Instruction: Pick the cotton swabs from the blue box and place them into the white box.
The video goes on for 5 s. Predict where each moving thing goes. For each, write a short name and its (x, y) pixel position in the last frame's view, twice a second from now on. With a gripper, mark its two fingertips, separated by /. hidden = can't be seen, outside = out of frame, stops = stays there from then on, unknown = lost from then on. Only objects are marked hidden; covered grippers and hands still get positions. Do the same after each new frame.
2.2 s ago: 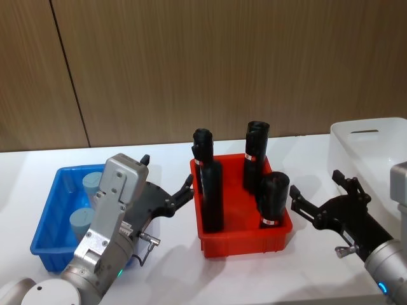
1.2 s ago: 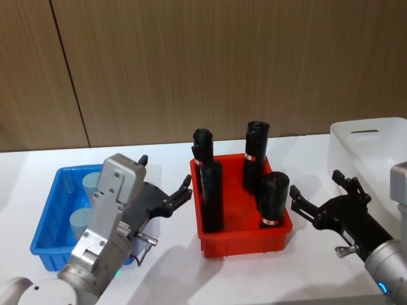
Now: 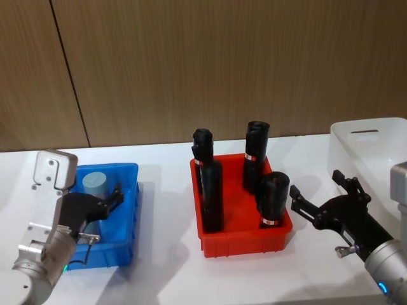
cotton swab jar with blue lid: (86, 227) (86, 227) (86, 227) (86, 227) (86, 227) (89, 222) (95, 202) (109, 184) (127, 180) (136, 187) (146, 194)
robot's left gripper: (75, 182)/(117, 190) (57, 193)/(99, 197) (57, 206)/(97, 207) (64, 218)/(101, 218) (71, 223)/(104, 223) (76, 218)/(101, 219) (83, 192)/(109, 196) (99, 171)/(124, 180) (121, 166)/(144, 178) (140, 174)/(159, 188) (144, 181)/(159, 196)

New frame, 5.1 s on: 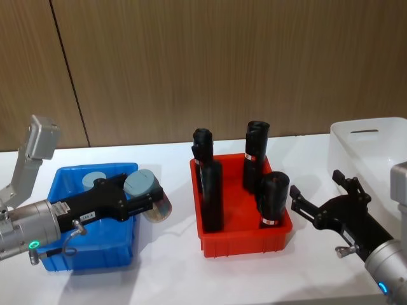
cotton swab jar with blue lid: (148, 195) (163, 193) (179, 194) (192, 203) (195, 205) stops
robot's left gripper: (143, 181)/(159, 195) (154, 175)/(168, 189) (178, 180)/(190, 194) (191, 187)/(203, 204) (195, 190)/(206, 207) stops
robot's right gripper: (292, 188)/(333, 173) (292, 188)/(333, 173) (292, 188)/(333, 173) (292, 188)/(333, 173) (286, 190)/(326, 173) (272, 200)/(307, 177) (253, 213)/(283, 185) (235, 225)/(262, 194) (218, 233)/(243, 199) (204, 233)/(227, 199) (192, 232)/(215, 198)

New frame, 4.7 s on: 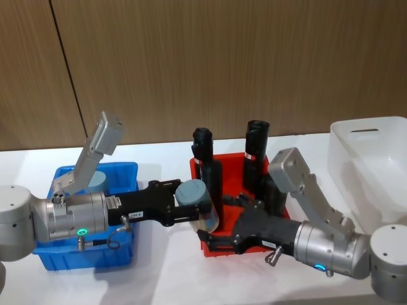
cotton swab jar with blue lid: (197, 207) (197, 207) (197, 206) (196, 205) (198, 204) (241, 189) (283, 174) (324, 159) (364, 144) (391, 148) (398, 184)
robot's right gripper: (198, 233)/(222, 199) (187, 232)/(210, 198) (182, 230)/(202, 200) (182, 223)/(197, 202) (184, 221)/(199, 200) (214, 208)/(230, 189) (267, 187)/(284, 171) (324, 158)/(345, 144) (359, 145)/(382, 133) (379, 143)/(402, 133) (384, 146)/outside

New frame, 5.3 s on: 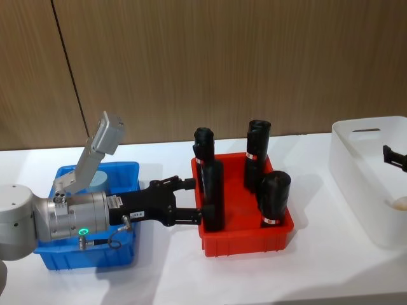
robot's left gripper: (193, 187)/(210, 213) (191, 186)/(212, 213) (187, 184)/(212, 210) (180, 179)/(209, 204) (171, 174)/(205, 197) (159, 167)/(197, 189) (148, 162)/(189, 182) stops
robot's right gripper: (383, 147)/outside (365, 154)/(402, 141) (336, 167)/(373, 153) (311, 179)/(349, 164) (294, 187)/(334, 172) (292, 188)/(333, 173) (292, 188)/(333, 173) (292, 188)/(332, 173) (285, 192)/(324, 176) (275, 197)/(310, 179) (271, 198)/(305, 182)

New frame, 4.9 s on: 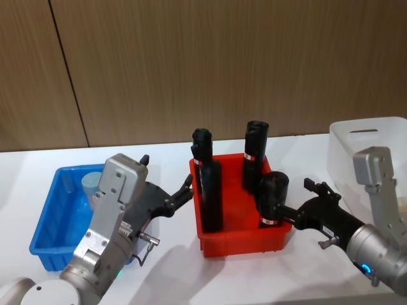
black garbage bag roll: (272, 202) (273, 200) (273, 199) (272, 200) (270, 201) (267, 198) (276, 179) (309, 140) (346, 119) (370, 124) (381, 147)
robot's right gripper: (271, 198)/(305, 181) (273, 196)/(306, 181) (267, 194)/(299, 179) (257, 192)/(288, 176) (251, 189)/(274, 177) (250, 184)/(266, 176) (259, 158)/(277, 150) (296, 111)/(316, 104) (332, 95)/(353, 88) (362, 93)/(384, 87) (379, 105)/(401, 100)

